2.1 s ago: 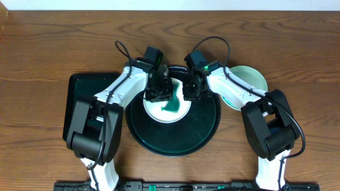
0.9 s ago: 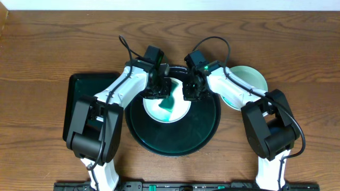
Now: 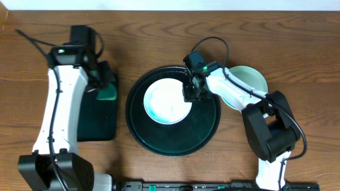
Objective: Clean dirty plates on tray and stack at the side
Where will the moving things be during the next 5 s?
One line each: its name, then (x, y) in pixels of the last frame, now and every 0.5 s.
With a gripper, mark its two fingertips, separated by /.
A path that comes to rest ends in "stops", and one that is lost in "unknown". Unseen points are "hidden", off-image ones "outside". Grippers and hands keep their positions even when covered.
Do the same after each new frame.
white plate: (167, 101) (182, 98) (186, 86) (185, 80) (215, 83) (242, 87) stops
green sponge: (107, 91) (84, 102) (84, 102) (84, 102) (83, 100) (81, 99) (85, 105) (90, 108) stops
robot's left gripper: (101, 83)/(102, 83) (80, 95)/(81, 94) (80, 95)/(81, 94) (80, 95)/(81, 94) (79, 95)/(81, 95) (78, 92)/(80, 91) (79, 101)/(89, 98) (78, 101)/(96, 94) (71, 94)/(91, 87) stops
robot's right gripper: (191, 98)/(191, 98) (203, 86)/(203, 86) (200, 81)/(200, 81) (205, 81)/(205, 81) (263, 81)/(263, 81) (258, 91)/(268, 95) (240, 66)/(261, 69) (225, 63)/(249, 63) (230, 49)/(259, 48) (246, 56)/(280, 55) (270, 72)/(305, 74)

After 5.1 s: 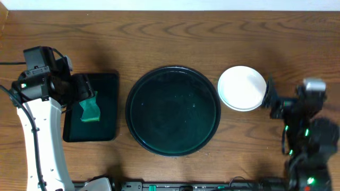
robot's left gripper: (71, 94)/(91, 87) (71, 94)/(91, 87) (71, 94)/(91, 87) (71, 94)/(91, 87) (73, 88)/(96, 86) (87, 112)/(108, 111) (86, 111)/(107, 108) stops
robot's right gripper: (269, 80)/(304, 82) (259, 102)/(290, 103) (255, 108)/(284, 109) stops

